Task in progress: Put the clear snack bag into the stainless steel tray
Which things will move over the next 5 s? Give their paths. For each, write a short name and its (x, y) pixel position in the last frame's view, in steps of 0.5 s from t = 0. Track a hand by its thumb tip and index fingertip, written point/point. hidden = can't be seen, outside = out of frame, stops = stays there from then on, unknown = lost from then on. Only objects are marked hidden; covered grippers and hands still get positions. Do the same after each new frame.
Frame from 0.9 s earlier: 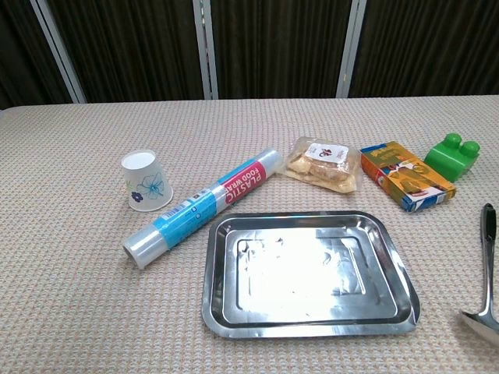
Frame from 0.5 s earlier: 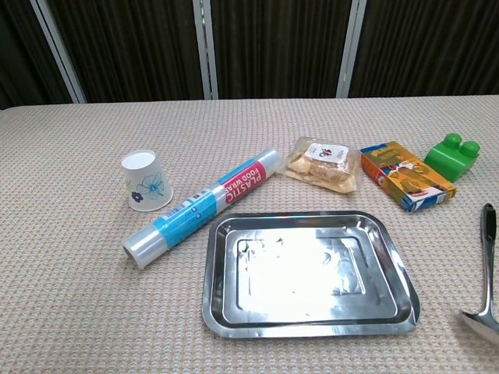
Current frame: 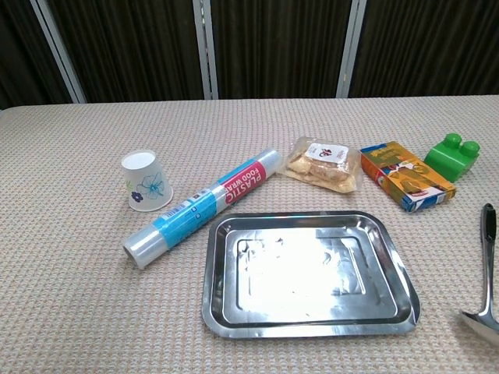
clear snack bag: (322, 164) (322, 164) (322, 164) (322, 164) (322, 164) (322, 165) (321, 168) (311, 162) (301, 175) (299, 265) (300, 264)
five-fingered robot hand: outside outside (445, 163)/(402, 63) (356, 158)/(321, 79) (334, 171)/(306, 107) (334, 186)/(310, 131) (331, 188)/(315, 146) (317, 178)/(303, 135) (317, 195)/(288, 138) (324, 276)/(260, 199) (371, 217)/(312, 129)

